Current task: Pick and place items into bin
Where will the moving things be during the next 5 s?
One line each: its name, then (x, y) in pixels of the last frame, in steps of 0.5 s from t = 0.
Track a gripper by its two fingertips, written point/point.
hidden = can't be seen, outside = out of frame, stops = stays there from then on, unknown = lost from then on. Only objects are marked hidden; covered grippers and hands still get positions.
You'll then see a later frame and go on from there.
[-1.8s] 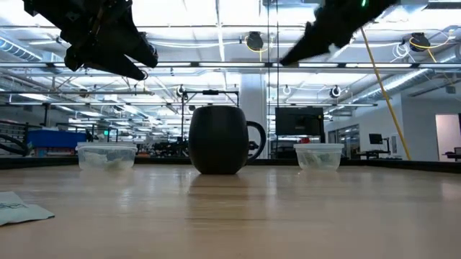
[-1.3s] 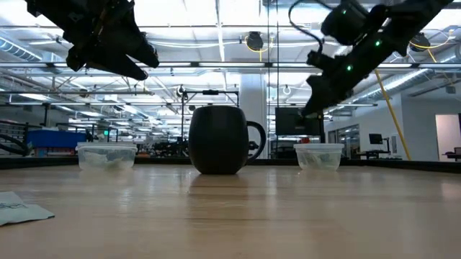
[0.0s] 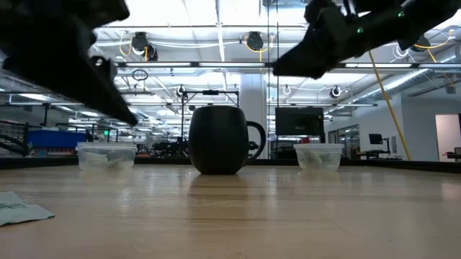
pale green tea packet: (16, 209) (16, 209) (18, 209) (27, 209) (55, 191) (104, 102) (93, 88) (89, 95) (95, 123) (101, 136) (102, 149)
robot's left gripper: (138, 124)/(128, 119) (55, 119)/outside (39, 171)/outside (37, 234)/outside (51, 228)/(38, 233) (124, 100)/(124, 100) (113, 67)/(114, 67) (101, 94)/(103, 95) (107, 123)/(109, 124) (111, 135)/(112, 136) (114, 135)/(123, 139)
robot's right gripper: (277, 67)/(278, 74) (276, 59)/(277, 66) stops

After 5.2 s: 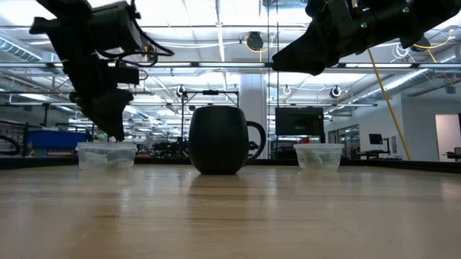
pale green tea packet: hidden hidden hidden hidden hidden hidden hidden (84, 109) (101, 113) (104, 129) (106, 146)
robot's left gripper: (113, 135)/(122, 140) (81, 115)/(72, 106) outside outside outside outside (50, 141)/(49, 141) (105, 106)/(107, 107) (125, 112)/(126, 113) (125, 131)/(127, 131) (131, 125)/(143, 125)

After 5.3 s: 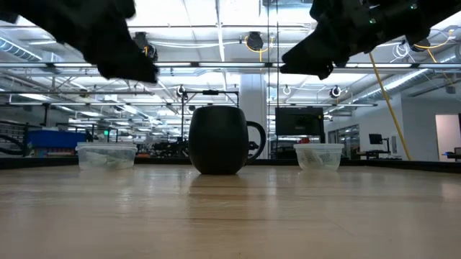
robot's left gripper: (158, 83)/(160, 75) (105, 34)/(76, 7) (95, 30)/(65, 5) (97, 40)/(76, 21) (102, 58)/(83, 44) (108, 63)/(94, 53) stops
robot's right gripper: (285, 57)/(284, 67) (323, 45)/(312, 59) (358, 31)/(341, 47) (369, 35)/(353, 48) (377, 63)/(360, 73) (377, 67)/(361, 79) stops

